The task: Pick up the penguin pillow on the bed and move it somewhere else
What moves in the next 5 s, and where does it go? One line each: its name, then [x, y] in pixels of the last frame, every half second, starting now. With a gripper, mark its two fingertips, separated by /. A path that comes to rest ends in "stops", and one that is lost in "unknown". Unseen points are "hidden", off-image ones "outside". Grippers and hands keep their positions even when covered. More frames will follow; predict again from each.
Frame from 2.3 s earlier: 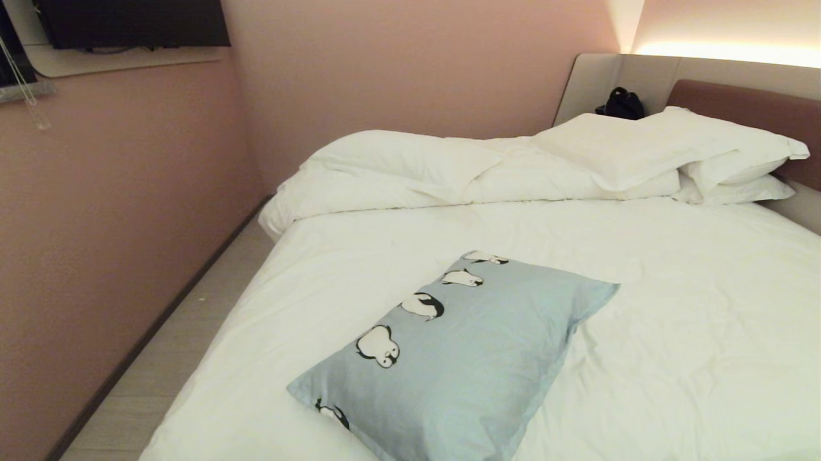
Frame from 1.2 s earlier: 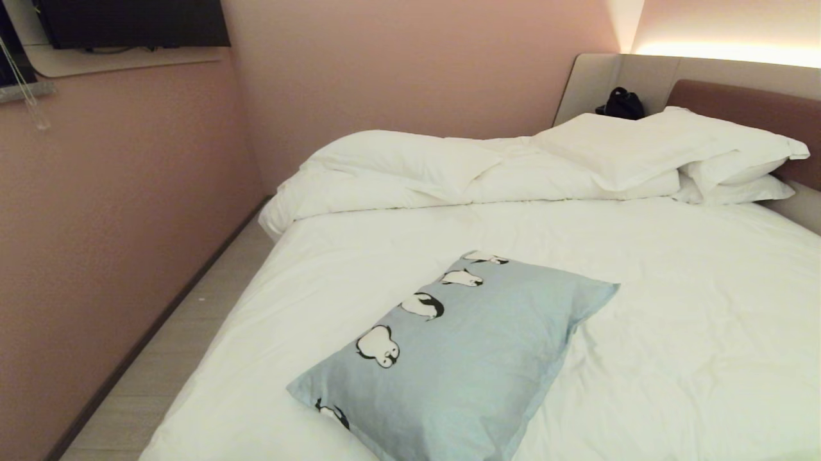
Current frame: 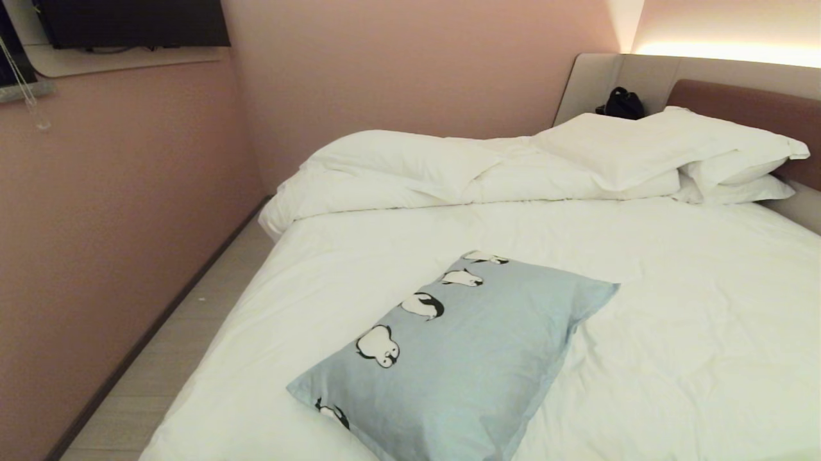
robot's right gripper: [819, 436]/[820, 436] [665, 338]/[665, 338] [589, 347]/[589, 347] [567, 352]/[584, 370] [546, 358]/[580, 385] [532, 349]/[568, 379] [524, 345]/[560, 376] [503, 330]/[538, 359] [478, 324]/[514, 350] [476, 341]/[510, 360] [493, 343]/[497, 345]

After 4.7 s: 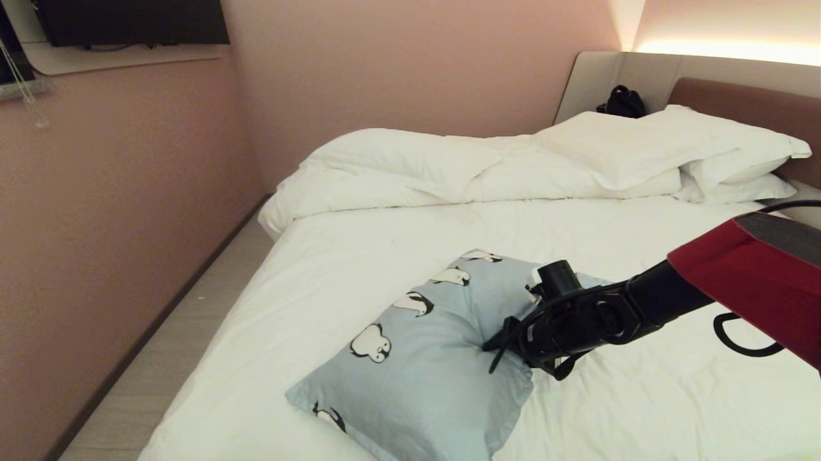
light blue penguin pillow: [439, 355] [442, 347] [472, 302] [524, 246] [586, 229] [662, 221] [711, 227] [721, 232] stops
robot's right gripper: [483, 346]/[506, 359] [497, 325]/[498, 326] [520, 264]/[521, 265] [575, 211]/[576, 212] [628, 196]/[629, 198] [712, 192]/[712, 193] [790, 201]/[791, 203] [803, 210]/[804, 212] stops

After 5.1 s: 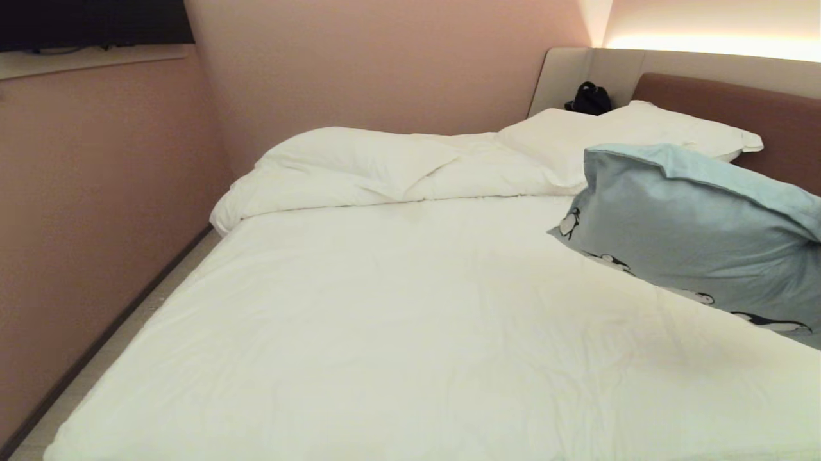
light blue penguin pillow: [723, 236] [732, 233] [737, 234] [740, 232] [742, 226] [745, 220] [751, 213] [740, 226] [727, 239] [735, 235] [727, 250]
robot's right gripper: [802, 215]/[803, 217] [819, 212]/[819, 214] outside outside outside outside outside outside [784, 214]/[785, 215] [776, 200]/[777, 201] [749, 219]/[750, 219]

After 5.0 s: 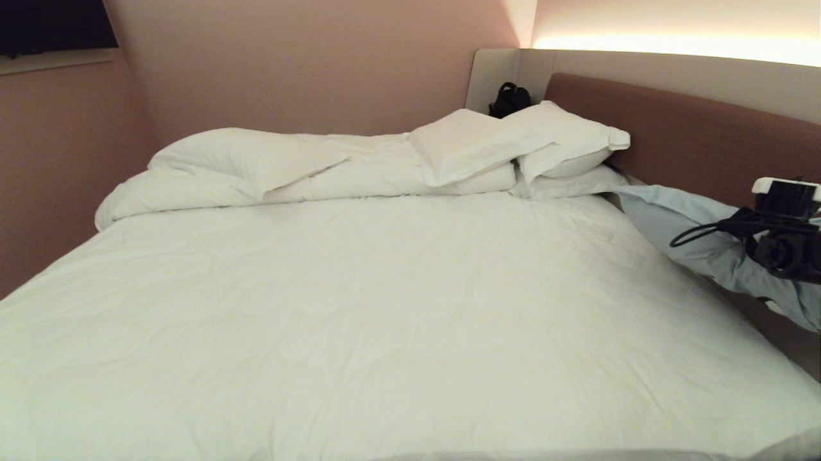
light blue penguin pillow: [727, 250] [722, 267] [725, 274] [719, 293] [714, 311] stops
robot's right gripper: [749, 219]/[750, 219] [722, 236]/[723, 237] [707, 241]/[716, 246] [678, 239]/[712, 257] [664, 197]/[706, 225] [701, 178]/[733, 219] [718, 209]/[719, 212] [761, 194]/[761, 195] [763, 257]/[763, 257] [766, 332]/[766, 332] [802, 351]/[802, 352]

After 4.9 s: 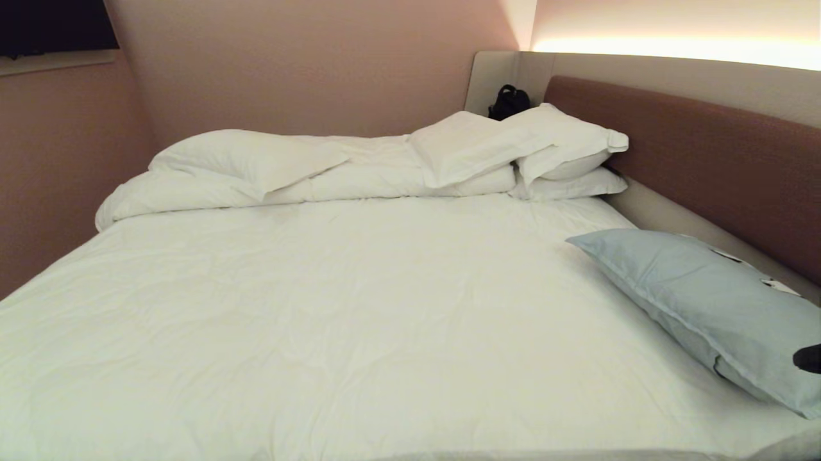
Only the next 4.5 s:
robot's right gripper: [787, 347]/[787, 348] outside outside outside outside outside outside outside outside outside

